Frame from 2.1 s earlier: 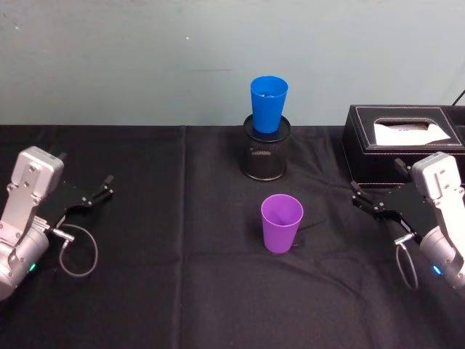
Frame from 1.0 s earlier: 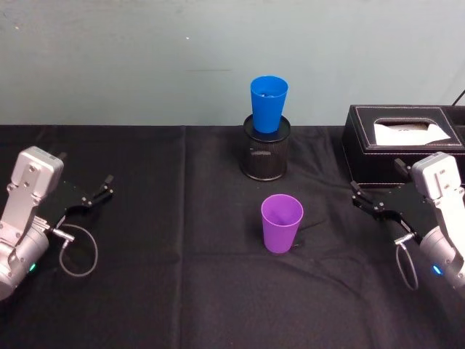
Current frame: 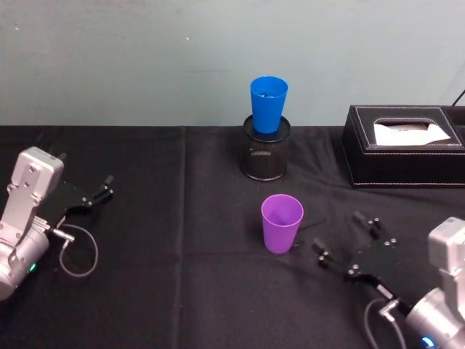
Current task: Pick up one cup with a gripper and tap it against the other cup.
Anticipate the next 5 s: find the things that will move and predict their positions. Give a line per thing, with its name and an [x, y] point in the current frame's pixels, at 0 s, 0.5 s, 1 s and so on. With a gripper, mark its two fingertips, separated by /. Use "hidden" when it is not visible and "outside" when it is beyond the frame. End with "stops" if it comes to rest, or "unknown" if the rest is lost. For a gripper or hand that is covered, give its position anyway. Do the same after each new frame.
purple plastic cup: [281, 222] [281, 222] [280, 218] [276, 219] [275, 220] [278, 209] [285, 181] [291, 150] stops
robot's right gripper: [316, 242]/[354, 216] [277, 237]/[312, 210] [263, 219]/[296, 195] [250, 216]/[284, 192] [249, 220]/[282, 195] [251, 217]/[278, 197] [260, 183]/[287, 165] [266, 139]/[294, 122] stops

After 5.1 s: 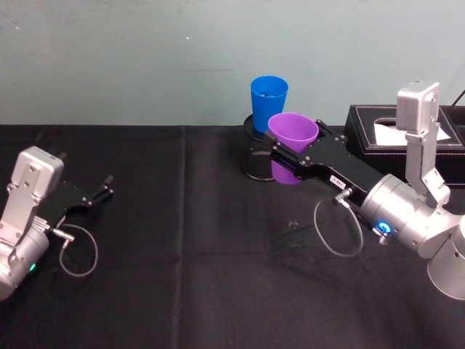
purple plastic cup: [291, 147] [291, 147] [291, 147] [291, 147] [291, 147] [291, 147] [292, 144] [291, 134] [284, 120] [279, 110] [277, 101]
robot's right gripper: [266, 136]/[294, 120] [266, 136]/[294, 120] [266, 136]/[294, 120] [266, 136]/[294, 120] [266, 136]/[294, 120] [266, 136]/[294, 120] [266, 136]/[294, 120] [268, 124]/[296, 109] [263, 109]/[290, 97] [257, 99]/[283, 88] [255, 89]/[281, 79]

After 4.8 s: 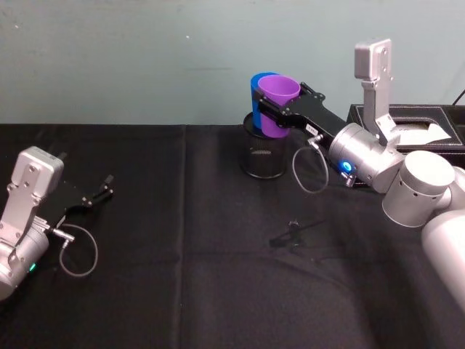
purple plastic cup: [278, 105] [277, 95] [277, 92] [277, 92] [277, 92] [277, 92] [277, 92] [277, 92] [277, 92] [277, 92] [277, 103]
robot's right gripper: [256, 93]/[282, 82] [255, 81]/[281, 71] stops

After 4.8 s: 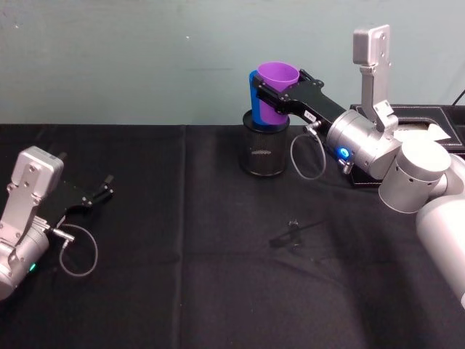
purple plastic cup: [277, 92] [276, 119] [275, 145] [273, 206] [275, 223] [276, 223] [277, 223] stops
robot's right gripper: [255, 79]/[281, 69] [255, 80]/[281, 70] [252, 133]/[279, 120] [249, 195]/[276, 178] [253, 216]/[278, 199] [255, 216]/[281, 198] [256, 215]/[281, 199] [252, 219]/[286, 197] [249, 203]/[284, 180] [270, 167]/[309, 150] [298, 146]/[338, 132]

